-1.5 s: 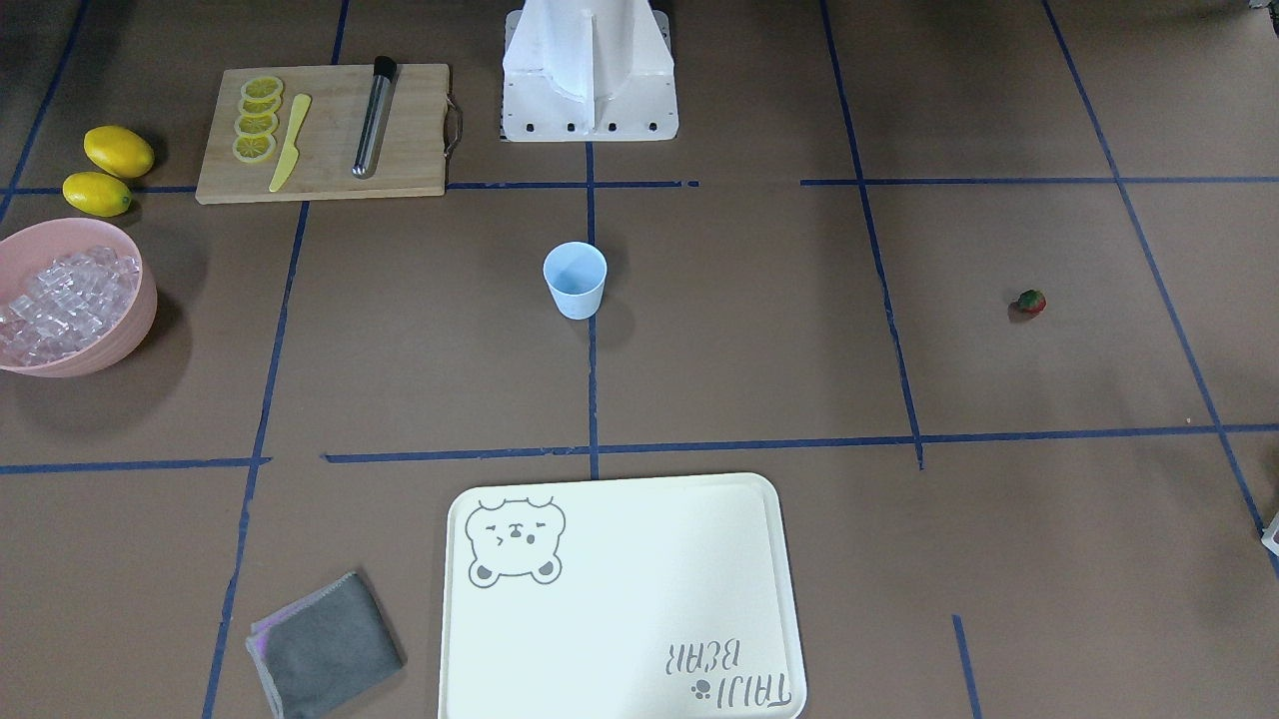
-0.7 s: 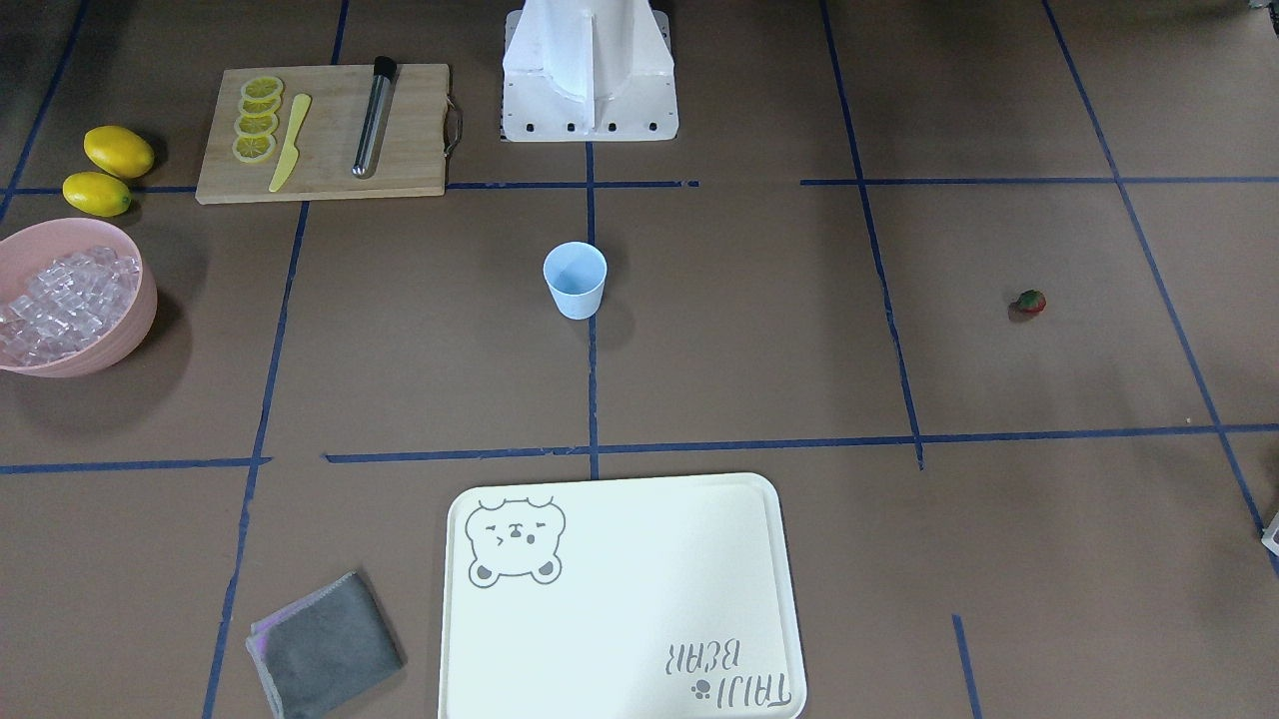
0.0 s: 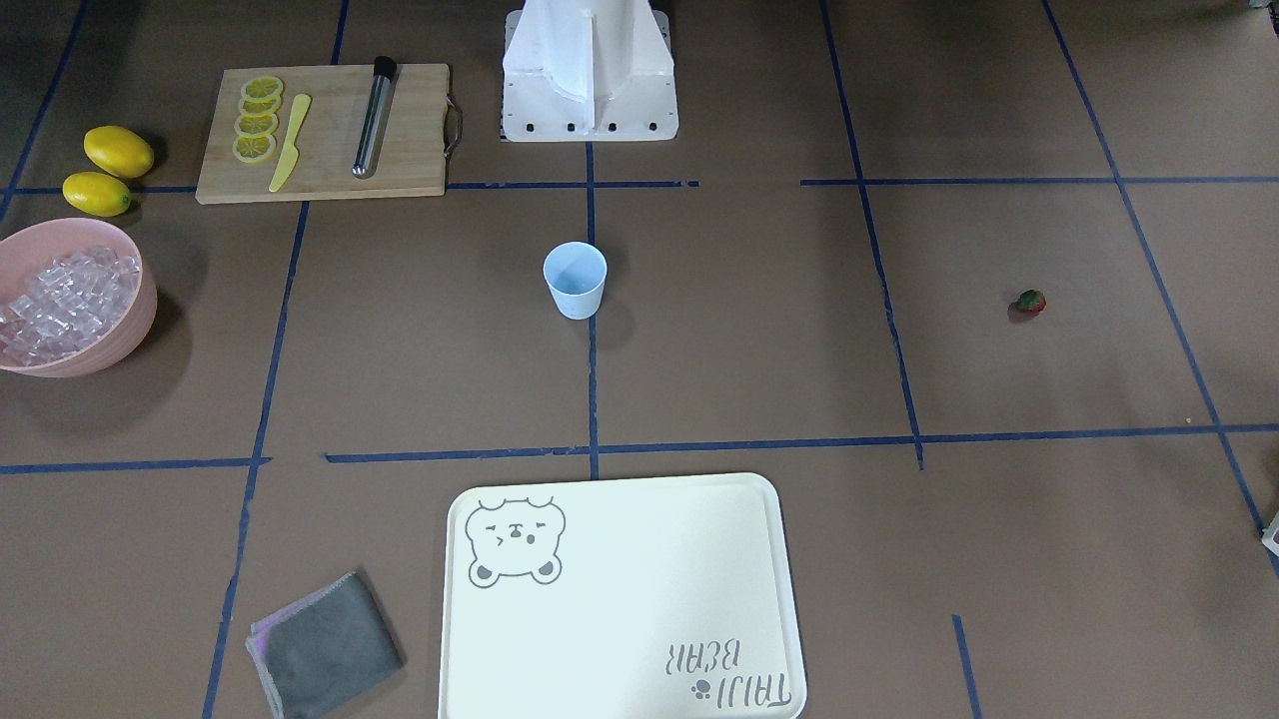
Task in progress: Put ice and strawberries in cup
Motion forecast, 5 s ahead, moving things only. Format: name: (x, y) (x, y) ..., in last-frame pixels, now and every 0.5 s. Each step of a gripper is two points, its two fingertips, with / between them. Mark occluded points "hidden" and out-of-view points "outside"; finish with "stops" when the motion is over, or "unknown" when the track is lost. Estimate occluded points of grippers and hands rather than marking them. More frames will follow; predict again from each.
clear ice cube: (48, 286) (48, 286) (48, 286) (48, 286) (48, 286) (48, 286) (48, 286) (45, 284) (33, 278) (21, 273) (117, 272)
robot's right gripper: outside outside (24, 254)/outside (73, 249)/outside (87, 257)/(9, 290) (86, 263)/(9, 295) (87, 264)/(13, 295) (80, 272)/(35, 291) (70, 274)/(47, 284) (46, 272)/(22, 282) (41, 271)/(15, 280)

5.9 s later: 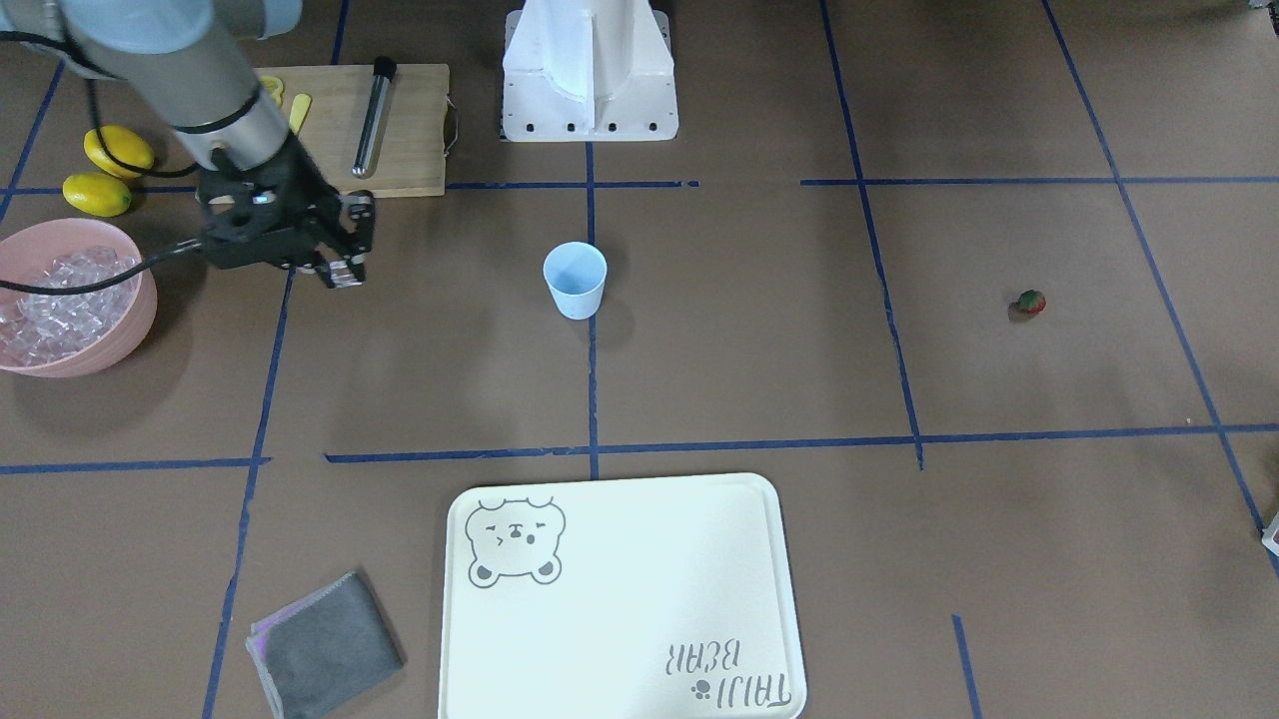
clear ice cube: (344, 274) (439, 264) (534, 255) (582, 259) (580, 272) hidden hidden hidden hidden hidden hidden
robot's right gripper: (358, 277)/(334, 283) (554, 232)/(530, 235) (606, 242)/(584, 244) (590, 258)/(568, 260) (601, 253)/(555, 256) (583, 251)/(507, 259) (428, 270)/(344, 293) (232, 274)/(140, 311) (101, 261)/(9, 307) (84, 274)/outside (107, 280)/(28, 322)

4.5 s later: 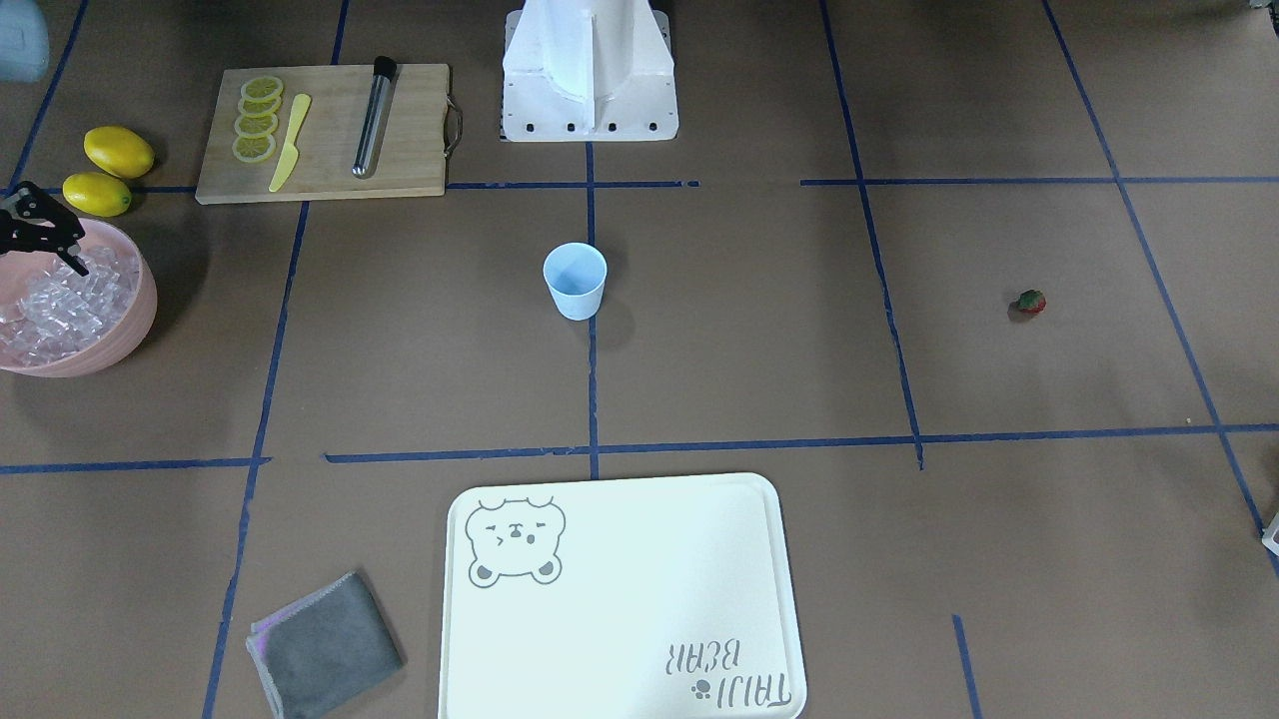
clear ice cube: (70, 304) (70, 304) (70, 304) (70, 304) (70, 304) (70, 304) (69, 301) (66, 295) (80, 299) (231, 270) (398, 234)
robot's right gripper: (83, 273)/outside (106, 279)/(27, 322) (103, 286)/(27, 325) (100, 289)/(34, 323) (108, 289)/(49, 320) (102, 288)/(46, 317) (91, 296)/(62, 311) (86, 293)/(67, 303) (97, 297)/(76, 306) (224, 292)/(204, 298) (432, 250)/(413, 254)

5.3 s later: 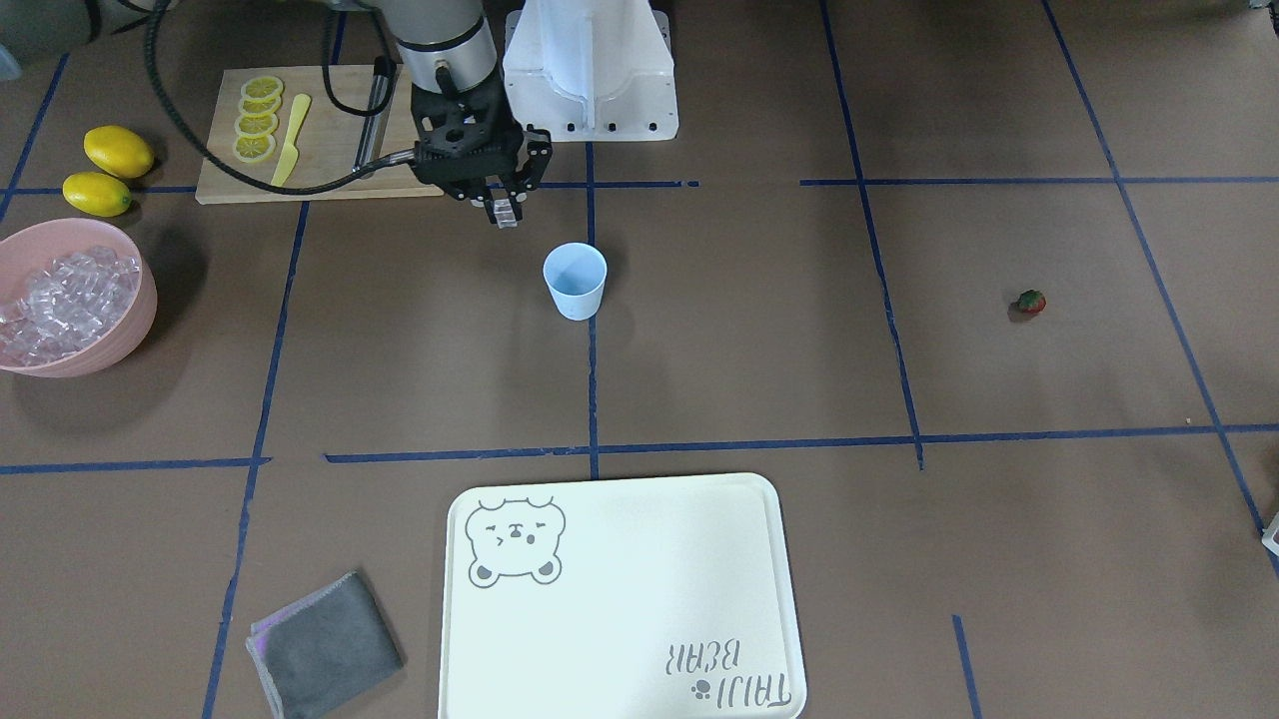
clear ice cube: (504, 212) (549, 227) (572, 248) (581, 273) (580, 284) stops
robot's right gripper: (517, 216)/(498, 219) (574, 227)/(556, 228) (582, 250)/(564, 251) (590, 254)/(556, 257) (604, 248)/(531, 257) (540, 250)/(464, 264) (382, 240)/(301, 266) (234, 231)/(146, 263) (132, 249)/(46, 281) (78, 273)/outside (57, 285)/outside

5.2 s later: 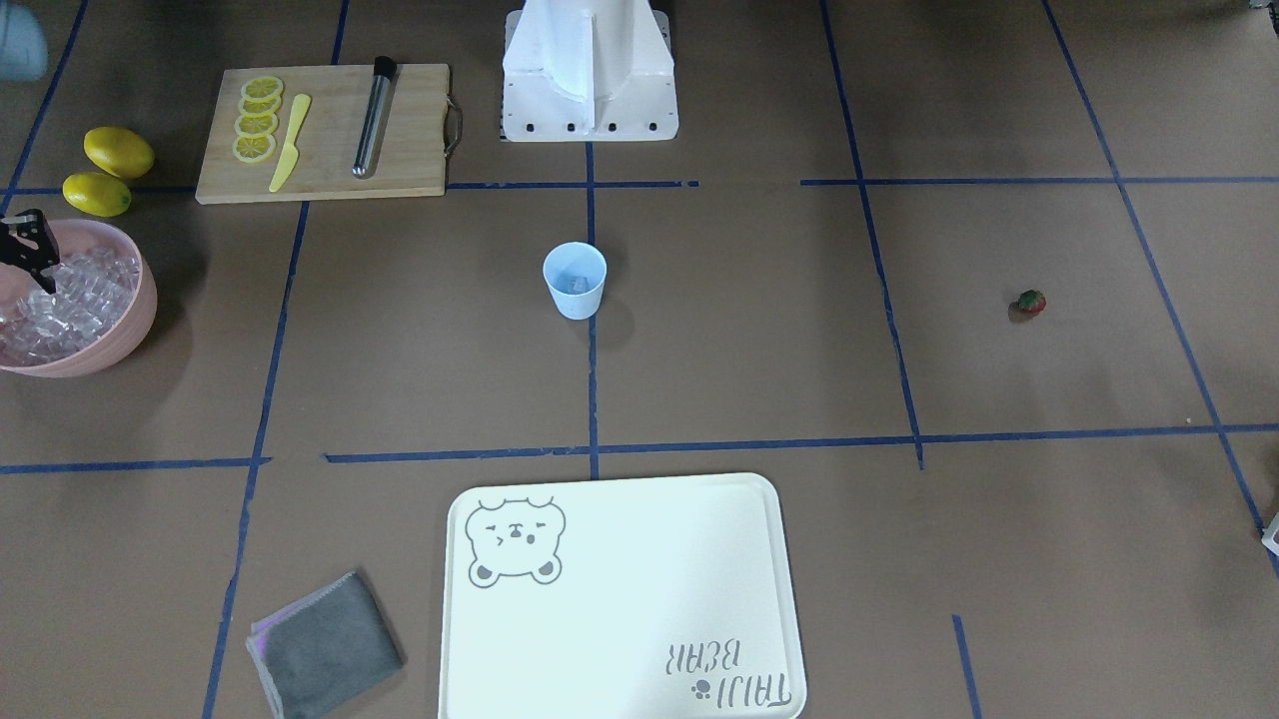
clear ice cube: (40, 306) (40, 306) (40, 306) (40, 306) (40, 306) (40, 306) (39, 304) (37, 303) (63, 298) (229, 280) (394, 261)
robot's right gripper: (54, 290)/outside (56, 295)/(0, 309) (61, 297)/(6, 311) (60, 298)/(7, 311) (63, 298)/(18, 310) (54, 302)/(34, 308) (52, 299)/(32, 305) (23, 289)/(1, 295) (74, 304)/(53, 309) (246, 313)/(225, 317) (437, 261)/(417, 264)

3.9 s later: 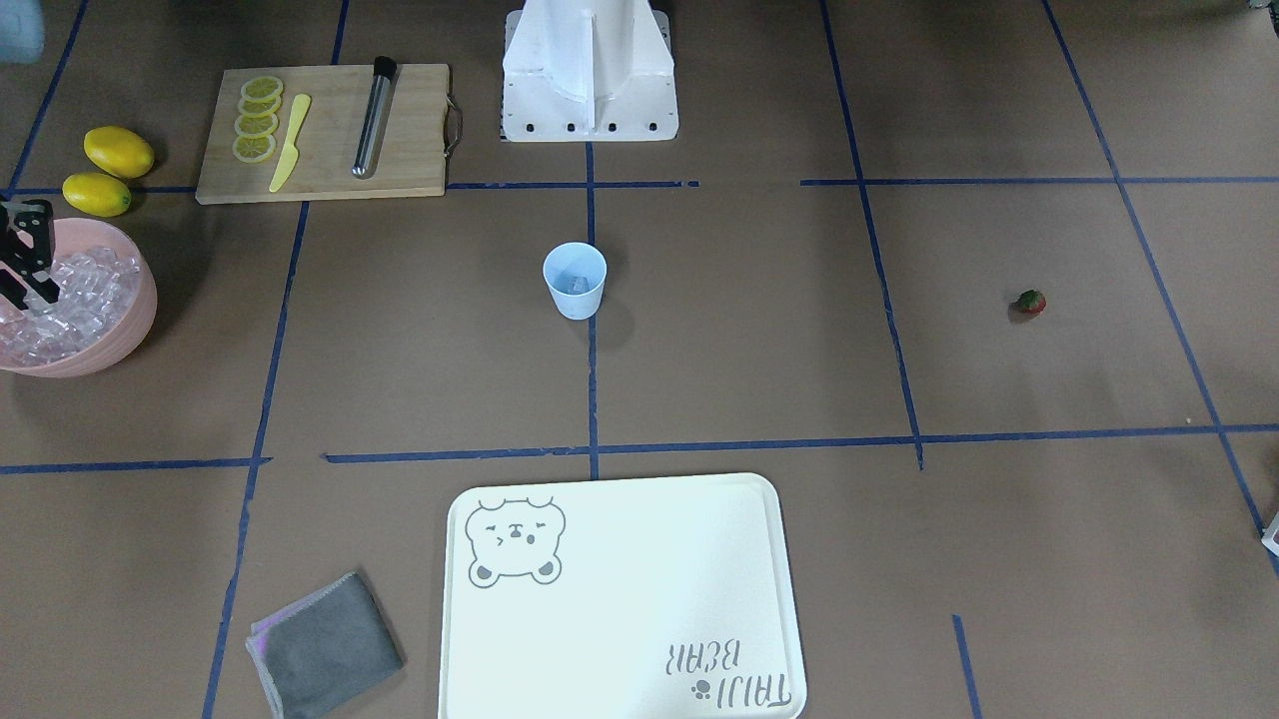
clear ice cube: (36, 302) (202, 283) (367, 264) (533, 245) (559, 249) (573, 255) (573, 266) (572, 277) stops
robot's right gripper: (55, 300)/(34, 305) (211, 315)/(190, 319) (411, 270)/(390, 273) (548, 244)/(529, 246) (587, 256)/(569, 257) (584, 258)/(565, 258) (609, 250)/(542, 253) (540, 272)/(456, 284) (296, 313)/(196, 344) outside outside

